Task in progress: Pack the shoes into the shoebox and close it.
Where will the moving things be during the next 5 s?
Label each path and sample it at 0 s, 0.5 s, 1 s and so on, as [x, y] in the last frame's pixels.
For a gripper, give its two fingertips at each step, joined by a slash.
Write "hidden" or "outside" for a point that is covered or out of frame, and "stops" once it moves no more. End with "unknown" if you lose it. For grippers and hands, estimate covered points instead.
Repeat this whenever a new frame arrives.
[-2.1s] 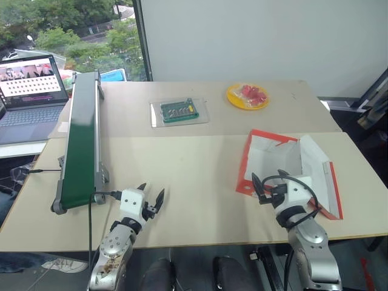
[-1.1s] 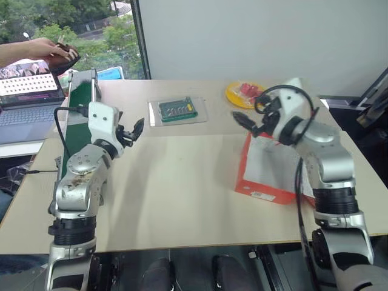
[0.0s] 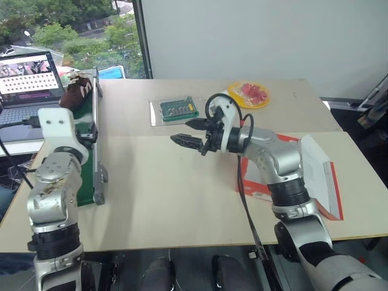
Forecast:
brown shoe with white laces: [76, 92] [74, 110] [77, 119] [83, 120] [90, 121] [180, 90] [213, 95] [227, 92] [249, 100] [277, 125] [289, 156]
left gripper: [70, 120]/[93, 122] [46, 133]/[71, 133] [49, 131]/[72, 132] [65, 124]/[84, 127] [80, 116]/[95, 122] [171, 91]/[184, 95] [204, 96]/[217, 100] [190, 82]/[206, 82] [160, 73]/[180, 70] [157, 101]/[179, 103] [154, 113]/[176, 116]
right gripper: [170, 137]/[185, 123] [172, 143]/[185, 128] [176, 144]/[189, 129] [177, 141]/[191, 127] [179, 138]/[193, 124] [208, 77]/[215, 75] [221, 73]/[226, 71] [234, 75]/[238, 72] [253, 84]/[256, 80] [276, 107]/[278, 103] [286, 139]/[287, 135]

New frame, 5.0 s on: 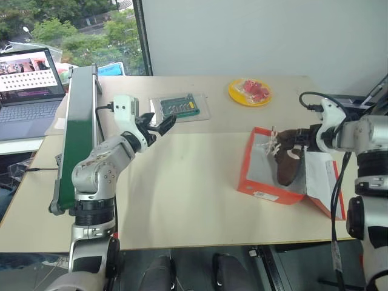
brown shoe with white laces: [289, 156] [288, 165] [286, 167] [286, 170] [283, 170] hidden hidden hidden hidden hidden [282, 170]
brown shoe with white laces: hidden hidden hidden hidden [73, 67] [79, 84] [77, 102] [74, 120] [93, 125] [141, 104] [189, 83]
red shoebox with hinged lid: [287, 170] [288, 170] [290, 171] [296, 173] stops
left gripper: [154, 113]/[176, 116] [154, 113]/[176, 116] [155, 109]/[177, 113] [153, 109]/[175, 114] [129, 110]/[153, 114] [78, 128]/[104, 129] [65, 135]/[91, 136] [59, 140]/[84, 141] [81, 135]/[105, 136] [129, 115]/[152, 117] [176, 95]/[198, 98]
right gripper: [286, 139]/[287, 135] [284, 149]/[285, 145] [279, 153]/[280, 148] [266, 146]/[273, 140] [237, 106]/[255, 99] [181, 142]/[194, 129] [180, 143]/[193, 130] [185, 139]/[199, 126] [192, 123]/[206, 113] [202, 94]/[213, 88] [213, 65]/[221, 63]

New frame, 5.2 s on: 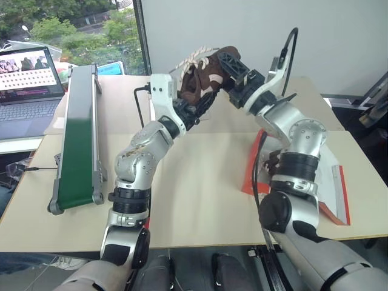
brown shoe with white laces: [208, 75] [224, 75] [265, 86] [283, 134] [276, 165] [271, 169] stops
left gripper: [195, 87]/[216, 91] [190, 76]/[215, 77] [174, 76]/[200, 74] [165, 83]/[190, 80] [162, 86]/[187, 84] [165, 90]/[189, 90] [173, 99]/[197, 105] [181, 116]/[200, 131] [190, 141]/[197, 162] [191, 153]/[192, 177] [187, 156]/[187, 181]
right gripper: [217, 54]/[224, 53] [232, 63]/[238, 60] [272, 74]/[275, 70] [287, 122]/[290, 118] [277, 155]/[280, 150] [265, 157]/[269, 153] [258, 154]/[262, 150] [259, 145]/[265, 142] [298, 161]/[303, 160] [313, 186]/[317, 184] [312, 215]/[317, 214]

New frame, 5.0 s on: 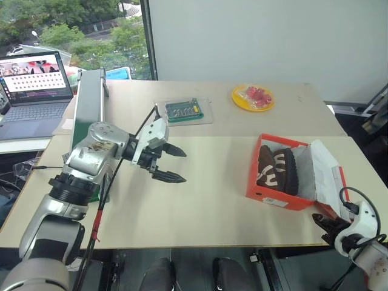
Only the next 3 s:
red shoebox with hinged lid: [297, 176] [308, 161] [281, 165] [285, 169] stops
left gripper: [187, 156]/[187, 181] [186, 154]/[185, 178] [186, 153]/[186, 178] [173, 146]/[181, 168] [177, 151]/[187, 173] [180, 157]/[193, 178] [179, 159]/[195, 178]
right gripper: [312, 215]/[317, 214] [350, 180]/[355, 178] [321, 142]/[325, 141] [256, 143]/[261, 141] [272, 152]/[285, 149] [287, 161]/[309, 157] [295, 172]/[321, 170]

